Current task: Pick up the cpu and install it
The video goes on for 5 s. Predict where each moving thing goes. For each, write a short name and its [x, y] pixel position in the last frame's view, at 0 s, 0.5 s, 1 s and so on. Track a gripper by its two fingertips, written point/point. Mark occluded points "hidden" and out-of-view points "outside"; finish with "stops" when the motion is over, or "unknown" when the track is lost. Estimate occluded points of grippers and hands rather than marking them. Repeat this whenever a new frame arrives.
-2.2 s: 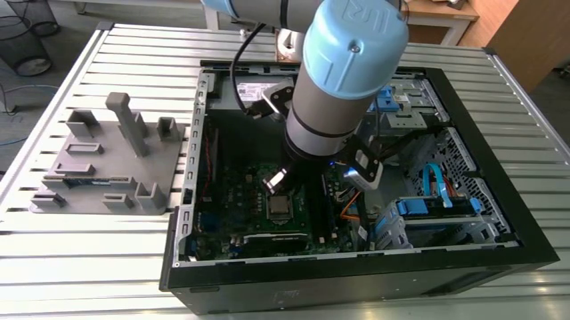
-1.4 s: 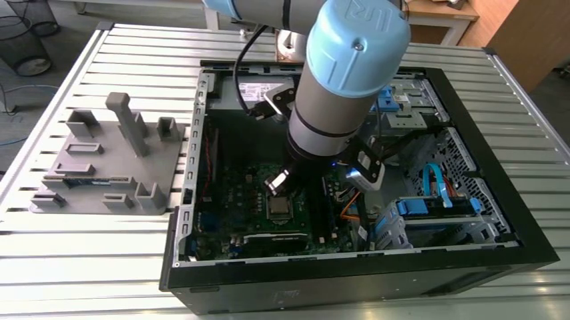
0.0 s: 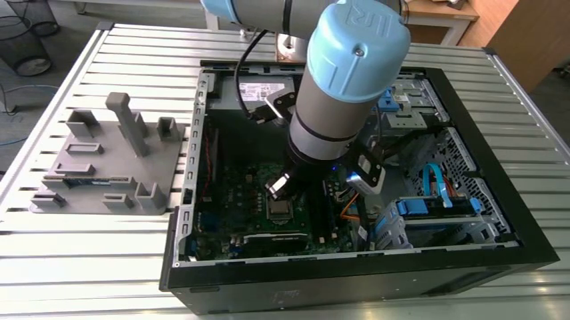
gripper: [298, 197]/[298, 197] [298, 199]/[298, 199] [298, 200]/[298, 200] [298, 202]/[298, 202] [298, 203]/[298, 203] [298, 204]/[298, 204] [298, 205]/[298, 206] stops

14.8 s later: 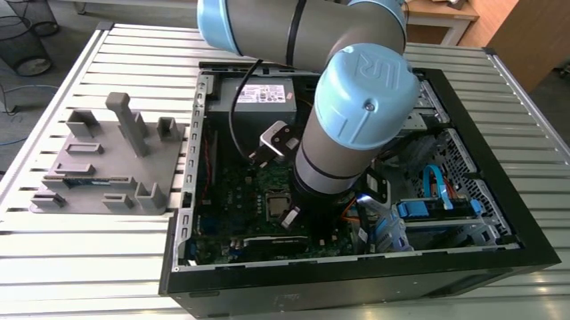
gripper: [303, 218]/[303, 218] [302, 217]/[302, 217] [302, 215]/[302, 216] [303, 213]/[303, 213] [303, 212]/[303, 212] [301, 212]/[301, 212] [298, 210]/[297, 211] [298, 206]/[298, 207] [299, 199]/[298, 199] [296, 197]/[296, 197] [291, 197]/[291, 197]

